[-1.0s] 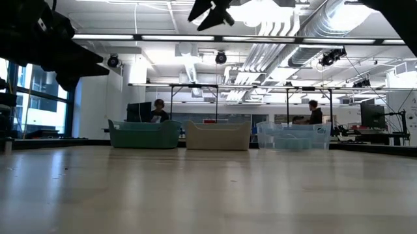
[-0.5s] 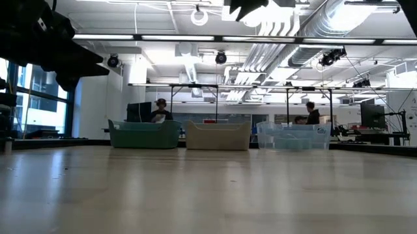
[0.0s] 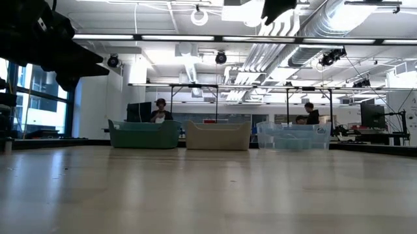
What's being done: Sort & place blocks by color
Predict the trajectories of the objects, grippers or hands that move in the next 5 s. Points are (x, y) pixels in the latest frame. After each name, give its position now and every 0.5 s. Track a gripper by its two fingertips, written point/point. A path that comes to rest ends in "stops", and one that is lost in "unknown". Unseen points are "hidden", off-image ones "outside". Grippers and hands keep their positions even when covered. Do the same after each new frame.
robot's right gripper: (261, 19)/(265, 25) (282, 21)/(285, 34) (308, 42)/(306, 57) (328, 63)/(321, 78) (337, 61)/(325, 77) (344, 27)/(328, 45) (337, 49)/(325, 64) stops

